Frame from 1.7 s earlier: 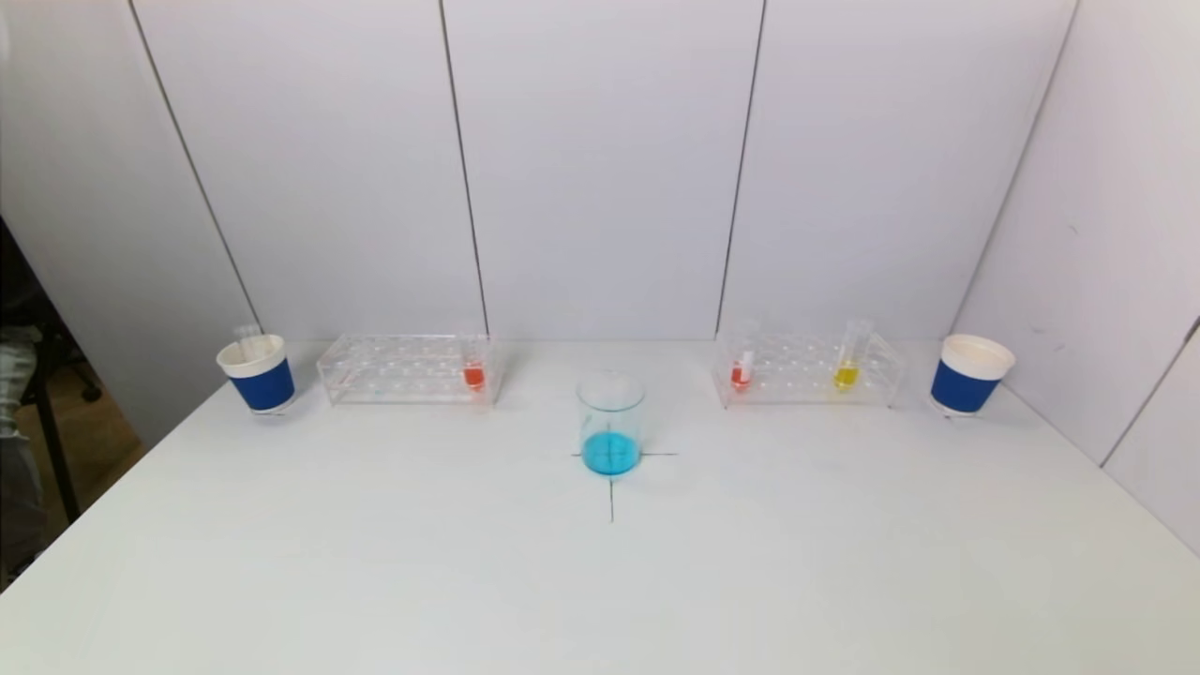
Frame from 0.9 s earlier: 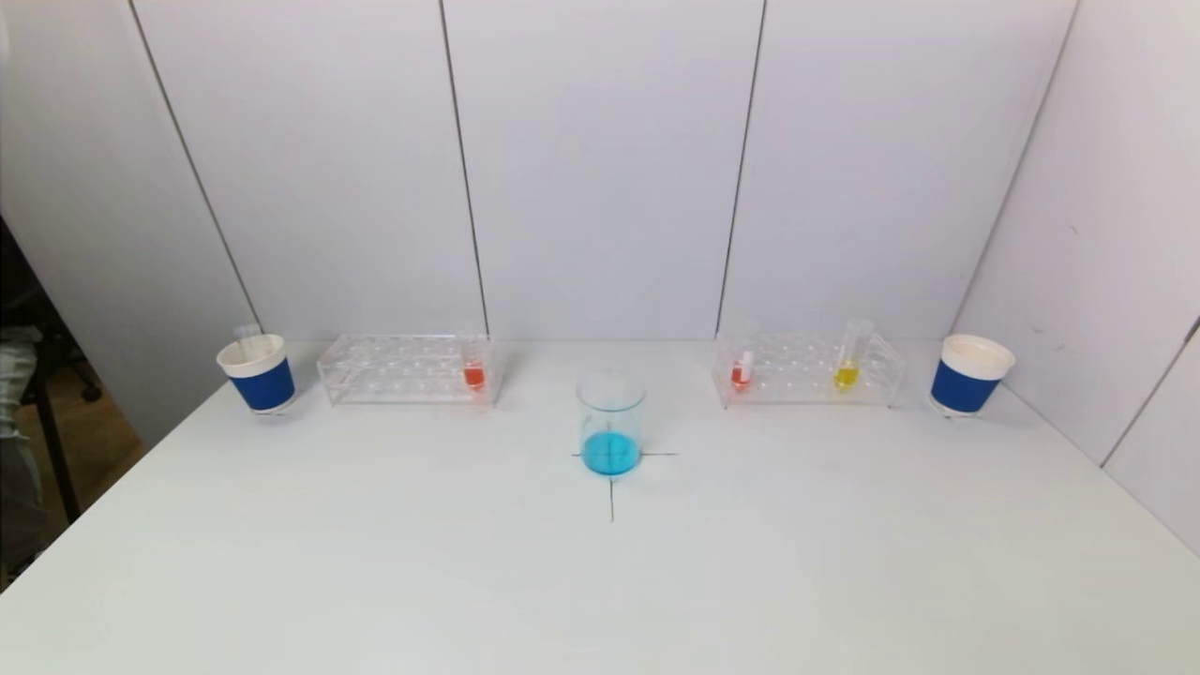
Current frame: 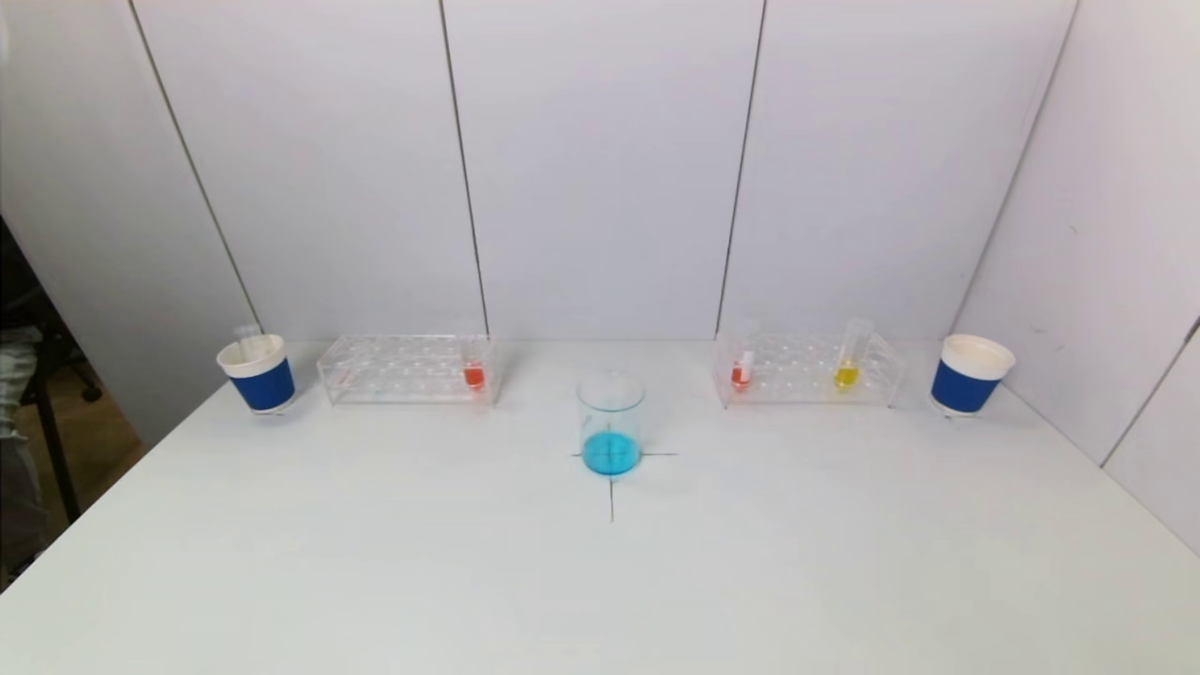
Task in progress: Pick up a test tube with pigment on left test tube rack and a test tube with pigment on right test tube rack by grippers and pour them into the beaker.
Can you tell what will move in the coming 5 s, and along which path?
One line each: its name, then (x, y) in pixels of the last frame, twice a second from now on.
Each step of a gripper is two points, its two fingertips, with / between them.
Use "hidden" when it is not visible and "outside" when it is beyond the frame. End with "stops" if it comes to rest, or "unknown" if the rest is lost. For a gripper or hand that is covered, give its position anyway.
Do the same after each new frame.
robot's right gripper: outside outside outside outside outside (1101, 291)/outside (945, 293)/(1056, 290) (849, 308)/(948, 307) (789, 322)/(879, 322) (744, 331)/(827, 332) (727, 335)/(805, 336)

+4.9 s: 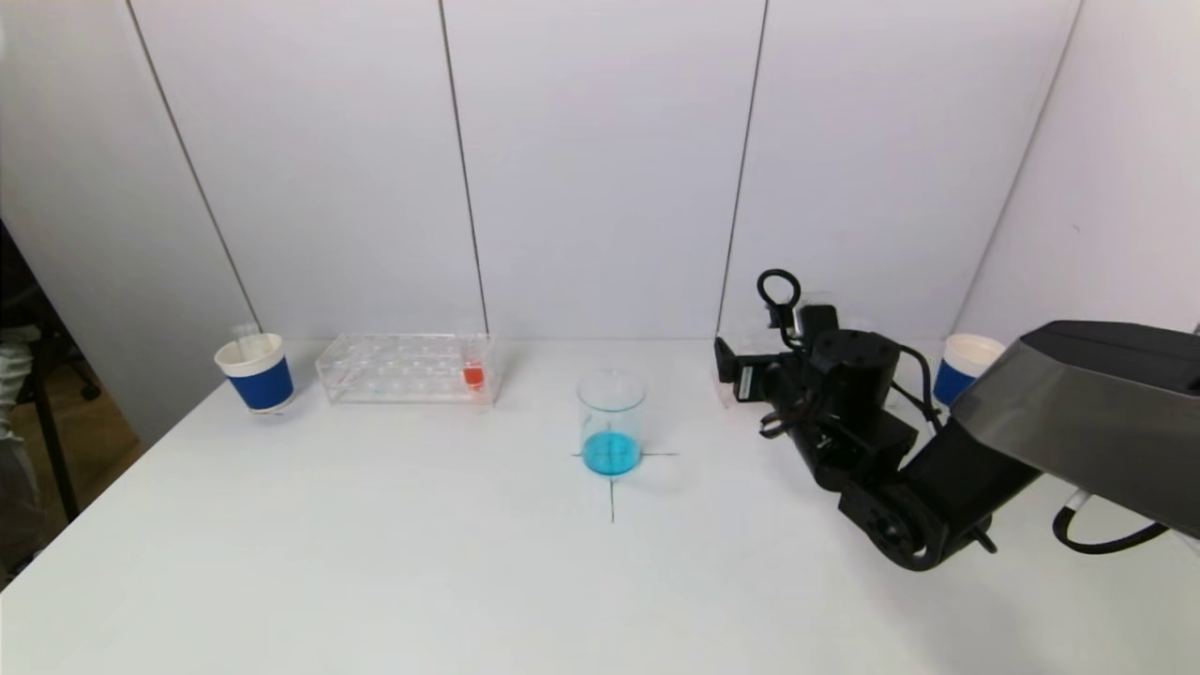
robot's right gripper: (728, 335)/(808, 336) (721, 336)/(796, 338) (719, 330)/(793, 332) (719, 325)/(791, 328) (716, 323)/(787, 327) (715, 322)/(785, 327) (713, 323)/(783, 328) (713, 323)/(782, 327) (731, 324)/(764, 326) stops

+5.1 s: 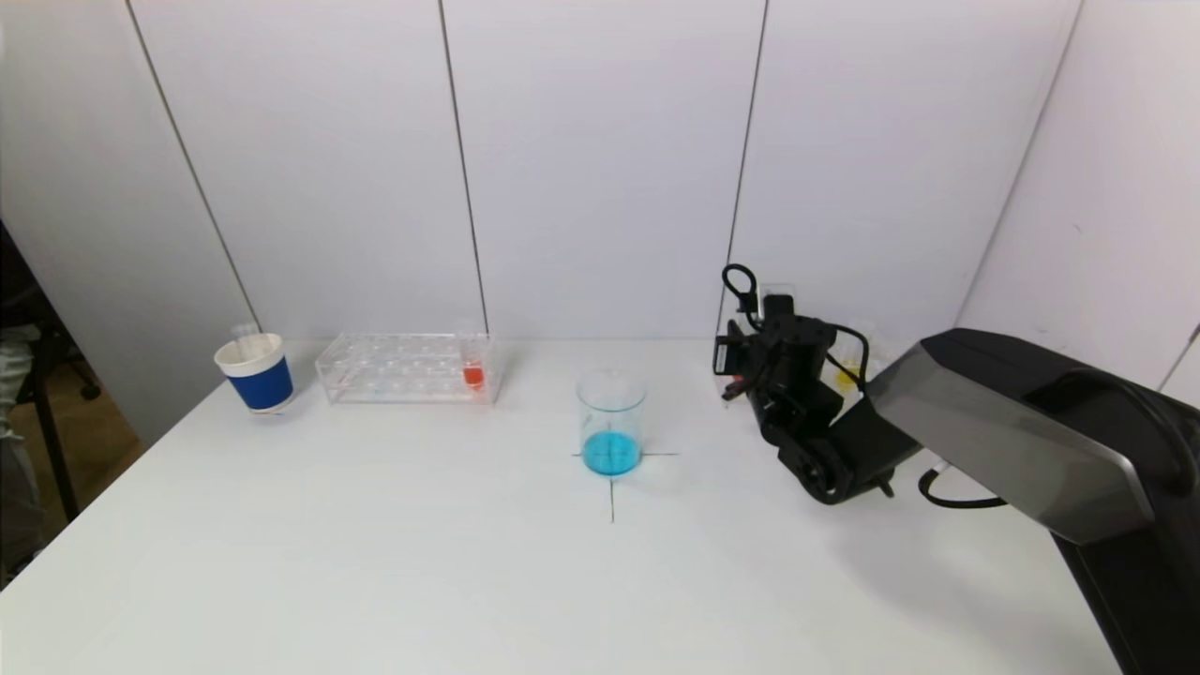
test tube with red pigment: (746, 352) (755, 323) (756, 272) (752, 221) (697, 231) (672, 255) (660, 287) (652, 297) (641, 311) (639, 324) (638, 325)
robot's right gripper: (739, 319)/(759, 320) (752, 288)/(773, 289) (765, 231)/(788, 231) (738, 181)/(763, 179) (666, 191)/(688, 184) (644, 235)/(658, 217) (629, 287)/(637, 266) (620, 299)/(625, 276) (613, 312)/(615, 290) (616, 327)/(616, 305) (617, 327)/(616, 306)

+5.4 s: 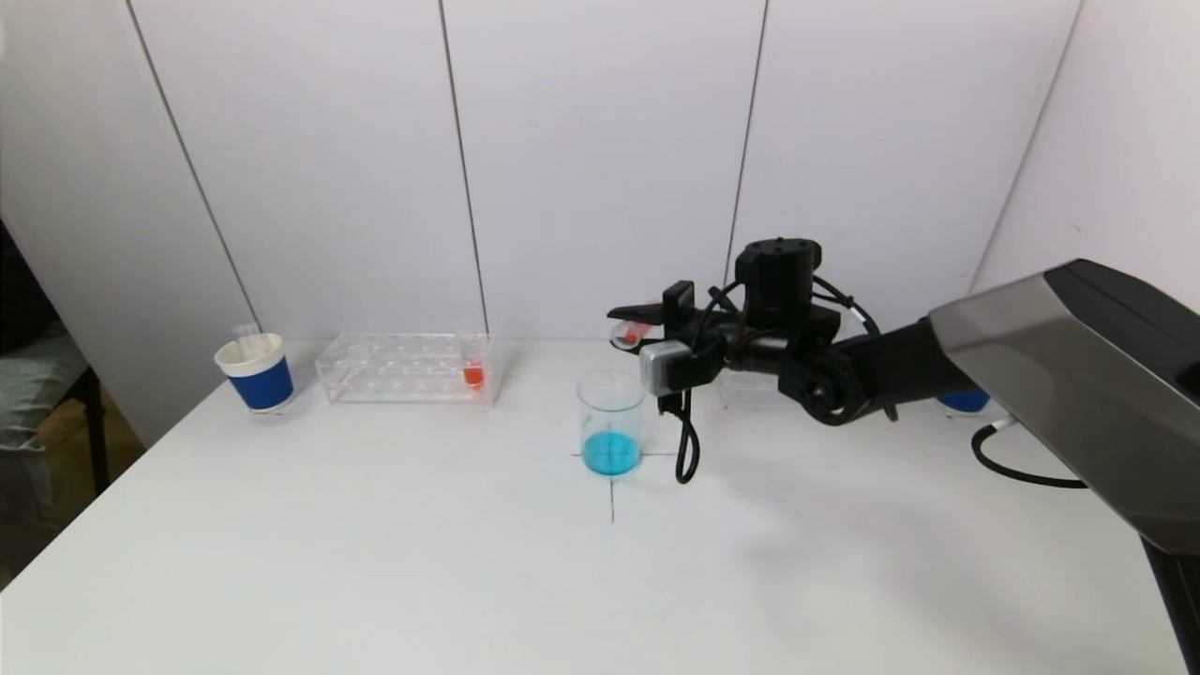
test tube with red pigment: (637, 326) (634, 320) (632, 311) (632, 308) (632, 305) (632, 298) (633, 296) (657, 260) (692, 207) (784, 176) (884, 167)
robot's right gripper: (614, 327)/(613, 306) (611, 322)/(609, 302) (612, 312)/(609, 293) (612, 311)/(608, 292) (611, 308)/(606, 290) (610, 302)/(606, 284) (606, 305)/(603, 284) (621, 267)/(627, 243) (658, 184)/(677, 166) (742, 134)/(768, 128) (891, 108)/(921, 106)

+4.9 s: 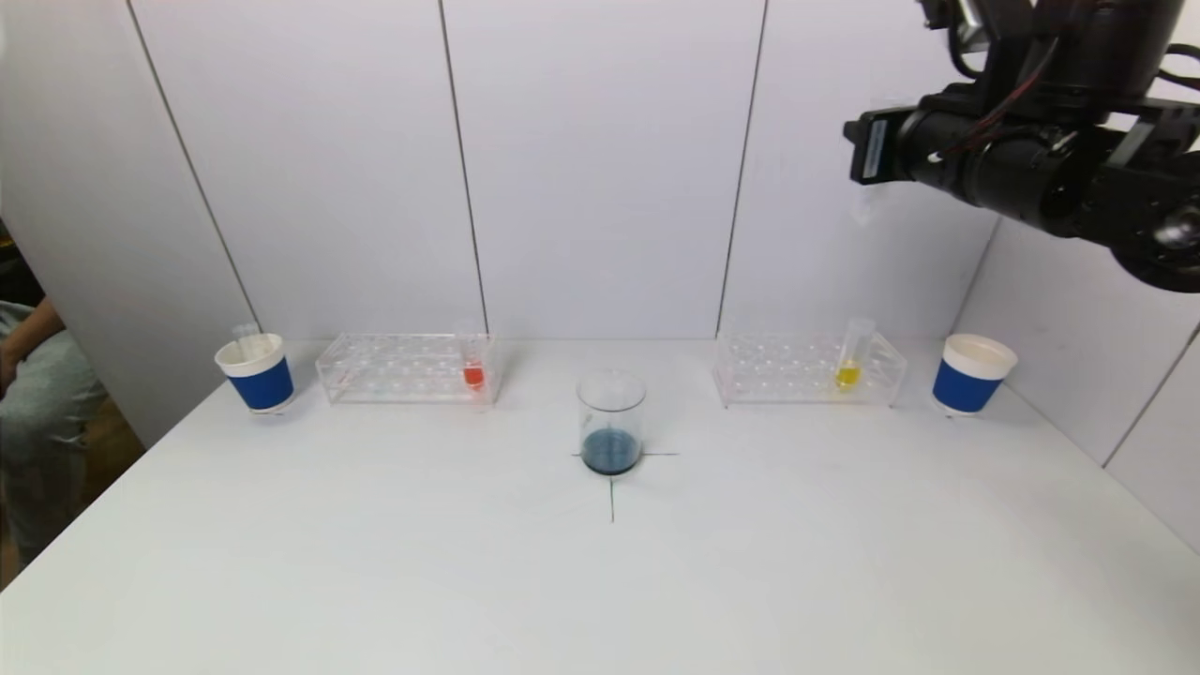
test tube with red pigment: (876, 163) (939, 189) (1003, 214) (1047, 240) (1015, 271) (991, 299) (984, 322) (978, 338) (977, 341) (977, 342) (970, 355)
robot's right gripper: (863, 116)/(892, 114) (1037, 104)/(1070, 107) (1066, 145)/(1098, 149) (1044, 188)/(1073, 193) (1007, 238)/(1032, 242) (992, 260)/(1016, 264) (986, 285)/(1009, 289) (982, 301)/(1005, 306) (981, 303)/(1004, 307) (980, 302)/(1003, 306) (967, 299)/(1016, 308)

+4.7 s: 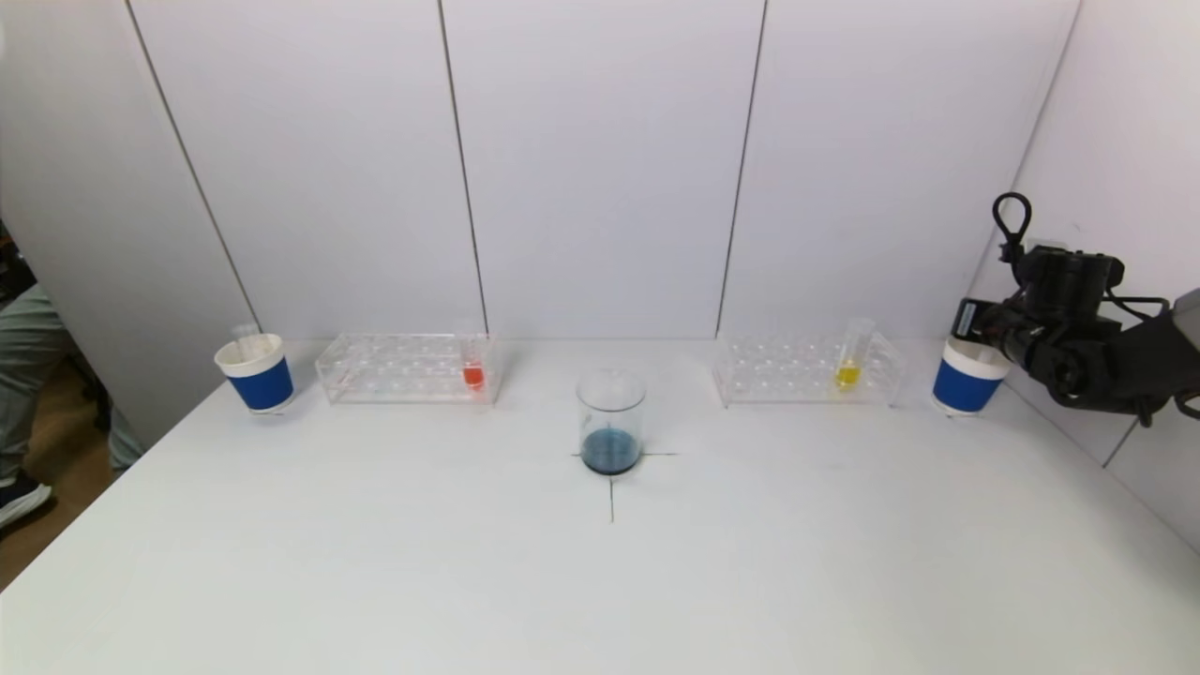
test tube with red pigment: (977, 343) (966, 361) stops
robot's right gripper: (978, 304)/(1003, 309) (958, 296)/(1026, 309) (948, 273)/(1035, 288) (953, 230)/(1060, 242) (1091, 231)/outside outside outside outside outside outside outside

